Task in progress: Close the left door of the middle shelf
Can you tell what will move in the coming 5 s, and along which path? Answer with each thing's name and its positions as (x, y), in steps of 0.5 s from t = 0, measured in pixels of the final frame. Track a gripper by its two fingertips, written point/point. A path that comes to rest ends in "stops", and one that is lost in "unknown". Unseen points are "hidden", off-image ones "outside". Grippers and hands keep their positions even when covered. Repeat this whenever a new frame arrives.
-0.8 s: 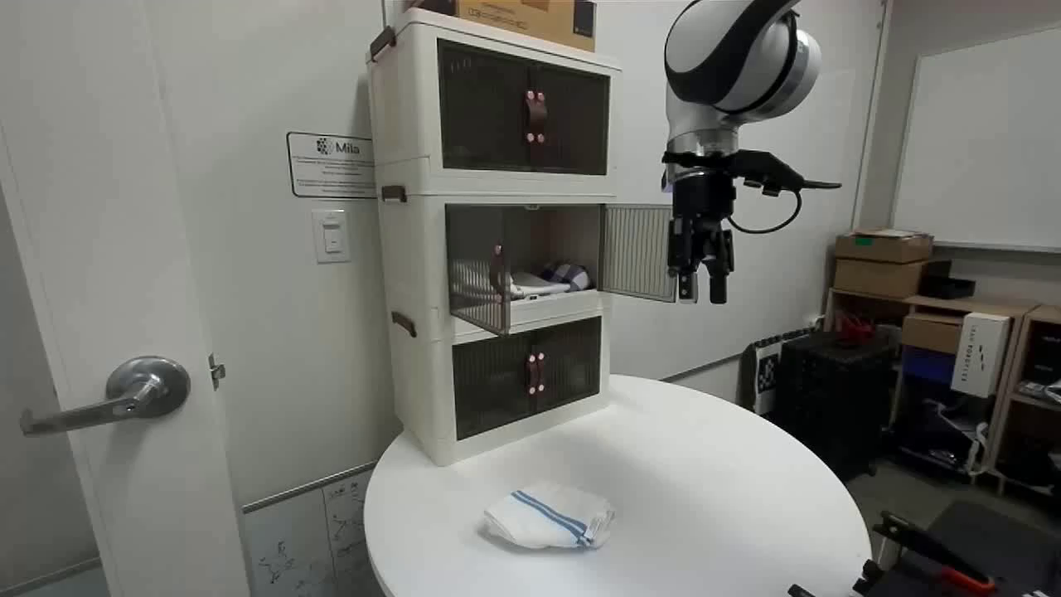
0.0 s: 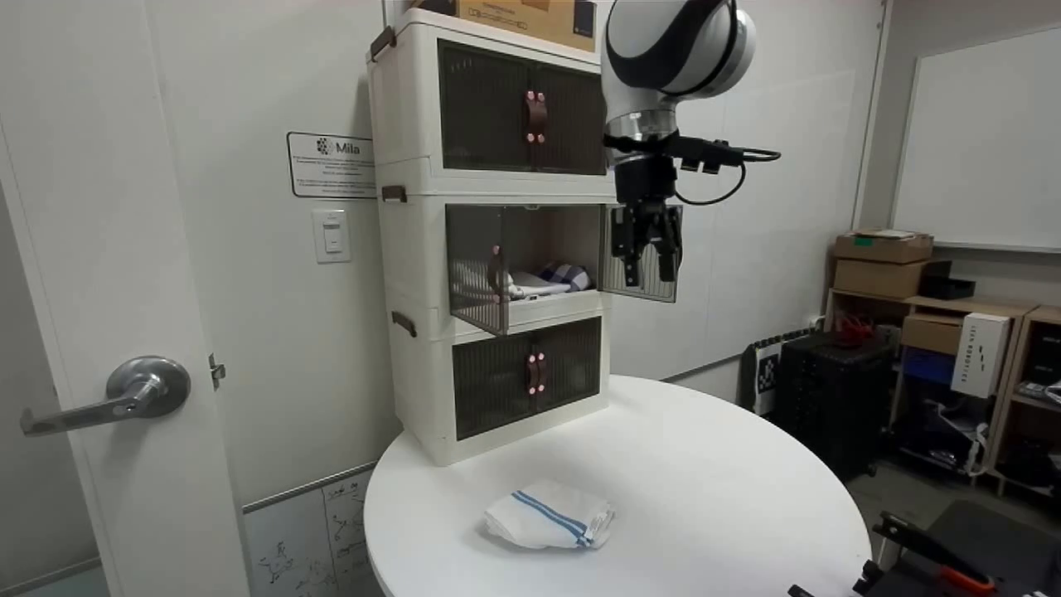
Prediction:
smoky translucent ribbed cabinet door: (476, 265) (476, 265) (476, 265) (478, 265) (481, 265) (497, 262) stops
gripper: (668, 281)/(637, 291) (607, 248)/(573, 259) (568, 226)/(528, 229) (532, 217)/(490, 218) (545, 220)/(501, 230) (574, 215)/(532, 233) (581, 194)/(537, 209) (561, 207)/(515, 211) (548, 225)/(504, 227) (543, 234)/(501, 241) (531, 231)/(490, 238)

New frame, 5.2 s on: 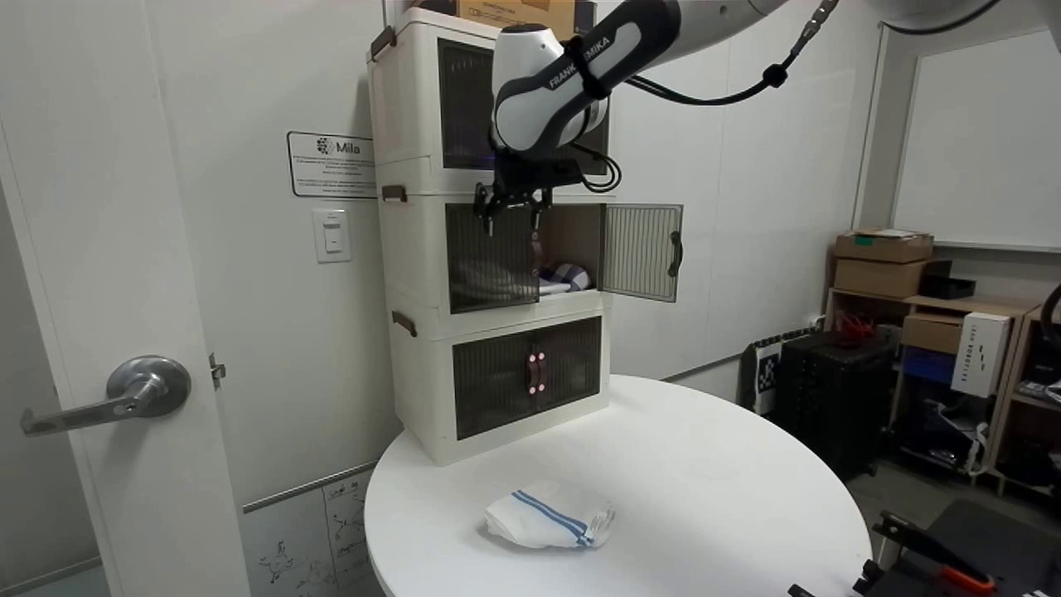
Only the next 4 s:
gripper: (533, 226)/(492, 233) (541, 229)/(502, 236) (537, 240)/(498, 249) (533, 245)/(494, 256) (529, 256)/(491, 267) (545, 291)/(507, 301) (611, 310)/(570, 319) (693, 315)/(648, 329) (708, 265)/(661, 277)

